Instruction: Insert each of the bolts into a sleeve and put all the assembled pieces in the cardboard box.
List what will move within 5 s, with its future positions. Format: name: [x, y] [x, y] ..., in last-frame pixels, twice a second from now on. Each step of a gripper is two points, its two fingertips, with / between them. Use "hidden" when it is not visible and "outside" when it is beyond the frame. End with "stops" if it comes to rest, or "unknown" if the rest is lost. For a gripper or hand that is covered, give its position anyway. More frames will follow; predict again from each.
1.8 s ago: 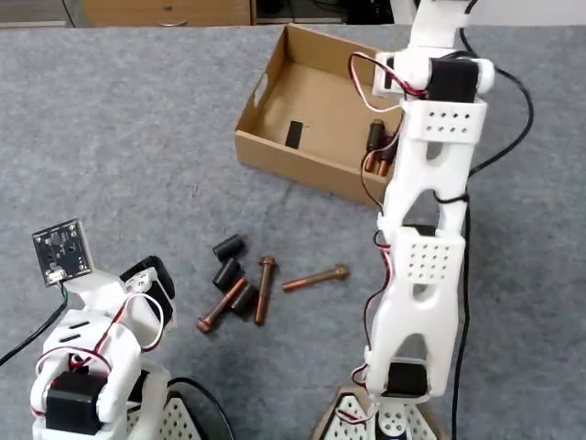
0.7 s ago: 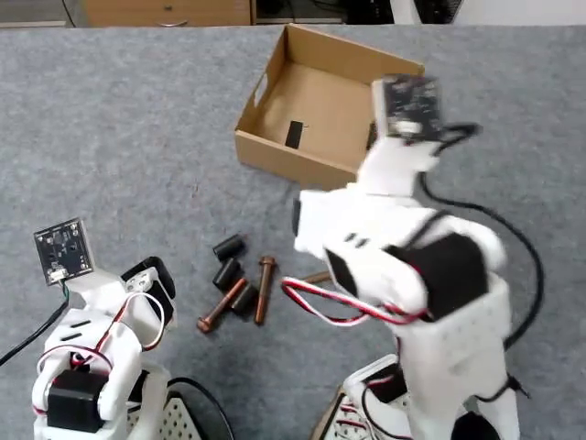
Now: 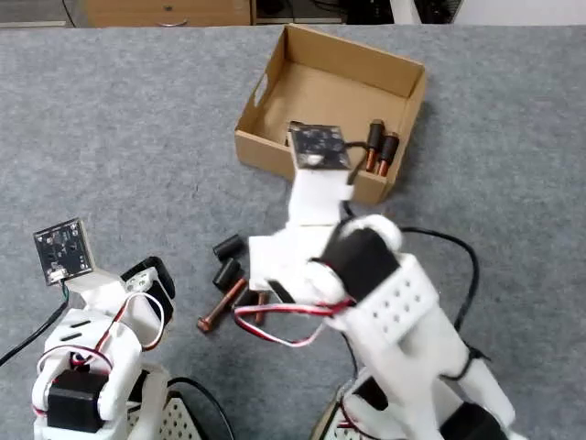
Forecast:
left gripper: [149, 259]/[157, 258] [117, 281]/[125, 278] [112, 295]/[119, 291] [109, 303]/[116, 298] stops
right gripper: [273, 264]/[303, 265] [258, 236]/[287, 232] [242, 242]/[267, 228] [234, 250]/[250, 228] [237, 257]/[239, 233] [240, 262]/[229, 236] [238, 261]/[226, 234] [237, 261]/[224, 236] [235, 261]/[223, 238] [232, 258]/[222, 241] [241, 210]/[234, 192]

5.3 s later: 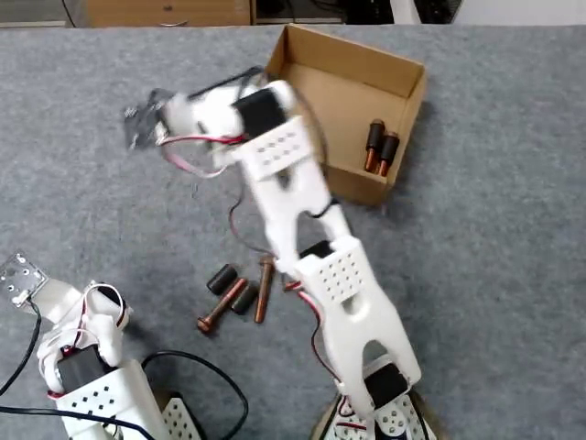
black sleeve: hidden hidden hidden [497, 70] hidden [444, 203] [448, 216] [448, 216] [424, 210] [374, 219] [305, 247]
copper bolt: [265, 290] [265, 290] [265, 290] [265, 290] [265, 290] [265, 290] [265, 290] [267, 290] [271, 237] [252, 211] [230, 212]
left gripper: [107, 301]/[114, 296] [106, 270]/[114, 269] [158, 247]/[167, 247] [200, 250]/[218, 251] [238, 265]/[260, 268] [251, 273]/[276, 277] [254, 283]/[278, 287] [262, 285]/[275, 287] [264, 231]/[278, 232] [245, 202]/[261, 203] [222, 201]/[240, 203]
right gripper: [247, 177]/[243, 159] [366, 135]/[379, 117] [479, 59]/[502, 56] [480, 92]/[503, 96] [449, 178]/[472, 181] [431, 205]/[455, 205] [435, 219]/[459, 218] [435, 219]/[459, 218] [412, 213]/[435, 212] [363, 223]/[385, 219] [295, 254]/[316, 245]

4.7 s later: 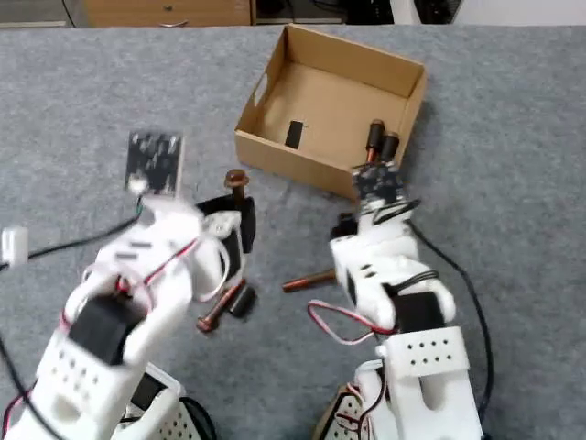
black sleeve: [347, 226] [277, 260] [269, 265] [262, 270] [259, 270] [257, 269] stops
copper bolt: [239, 207] [224, 214] [232, 216] [239, 217] [244, 221] [236, 219] [241, 225] [241, 236] [240, 245] [250, 255] [257, 260]
left gripper: [231, 197]/[249, 199] [216, 204]/[233, 206] [221, 206]/[240, 207] [227, 207]/[246, 207] [230, 211]/[249, 211] [223, 209]/[243, 209] [227, 216]/[246, 216] [228, 228]/[247, 228] [225, 236]/[245, 235] [232, 241]/[263, 243] [233, 240]/[271, 244]
right gripper: [336, 232]/[358, 226] [267, 269]/[287, 258] [260, 274]/[280, 262] [253, 279]/[272, 267] [250, 279]/[269, 267] [248, 278]/[267, 265] [248, 276]/[266, 261] [248, 276]/[266, 261] [248, 277]/[266, 262] [250, 277]/[268, 262] [252, 273]/[271, 258]

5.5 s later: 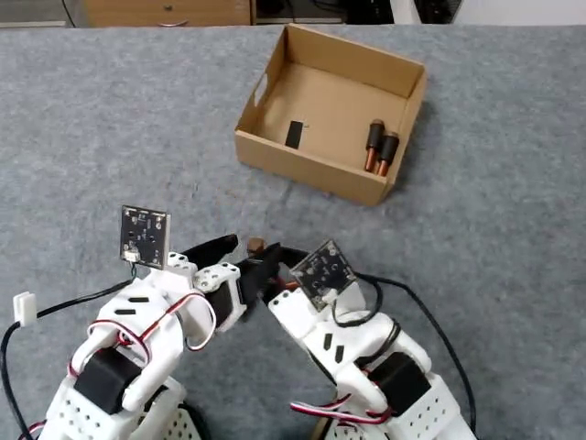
black sleeve: [262, 262] [336, 201] [385, 137] [385, 76] [363, 80] hidden hidden hidden hidden hidden [317, 141]
copper bolt: [264, 266] [335, 205] [384, 142] [384, 84] [364, 98] hidden hidden hidden hidden hidden [320, 148]
left gripper: [235, 239]/[278, 246] [216, 231]/[238, 234] [193, 240]/[202, 241] [170, 267]/[179, 267] [163, 266]/[171, 266] [162, 267]/[170, 266] [156, 270]/[164, 269] [150, 274]/[158, 272] [127, 295]/[136, 292] [82, 340]/[90, 335] [58, 364]/[64, 358]
right gripper: [254, 269]/[274, 253] [325, 204]/[349, 196] [373, 136]/[400, 134] [372, 77]/[397, 75] [354, 96]/[375, 96] [352, 135]/[372, 135] [330, 143]/[352, 138] [308, 151]/[331, 142] [280, 183]/[292, 166] [249, 247]/[240, 221] [235, 285]/[220, 262]

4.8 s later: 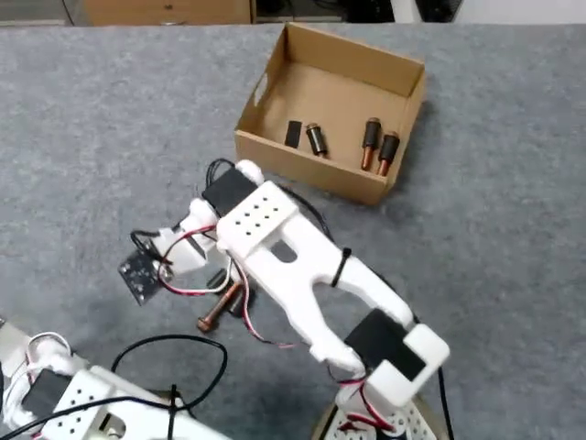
left gripper: [58, 364]/[64, 358] [58, 364]/[64, 358] [58, 364]/[64, 358] [58, 364]/[64, 358] [58, 364]/[64, 358] [58, 364]/[64, 358] [58, 364]/[64, 358] [58, 364]/[64, 358] [60, 362]/[66, 356] [62, 332]/[69, 328] [62, 286]/[71, 282]
right gripper: [236, 280]/[223, 257] [233, 292]/[217, 270] [230, 301]/[213, 279] [230, 291]/[213, 269] [230, 291]/[213, 269] [230, 289]/[216, 271] [232, 281]/[219, 265] [245, 246]/[235, 228] [335, 193]/[338, 172] [422, 188]/[435, 176] [478, 209]/[498, 212]

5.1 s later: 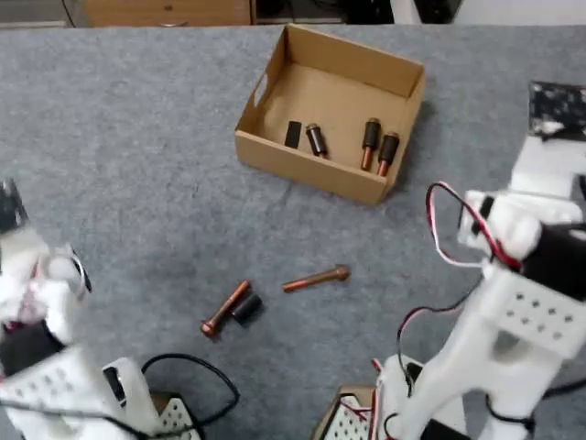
black sleeve: hidden [496, 242] [523, 247] [521, 246] [522, 245] [521, 245] [495, 231] [465, 217] [421, 208] [360, 215] [324, 238]
copper bolt: [317, 278] [317, 278] [317, 278] [317, 278] [317, 278] [317, 278] hidden hidden [255, 168] [214, 210] [231, 209]
left gripper: [62, 277]/[71, 273] [121, 196]/[132, 197] [230, 248]/[244, 259] [279, 270]/[290, 286] [308, 269]/[317, 290] [319, 270]/[323, 283] [322, 242]/[329, 253] [312, 205]/[322, 213] [250, 159]/[265, 162] [205, 198]/[225, 200] [216, 192]/[238, 193]
right gripper: [489, 214]/[511, 219] [484, 240]/[507, 249] [512, 243]/[532, 256] [510, 242]/[530, 255] [511, 241]/[531, 254] [510, 241]/[530, 254] [483, 230]/[505, 238] [453, 219]/[476, 221] [409, 213]/[432, 209] [347, 221]/[371, 216] [311, 243]/[336, 236]

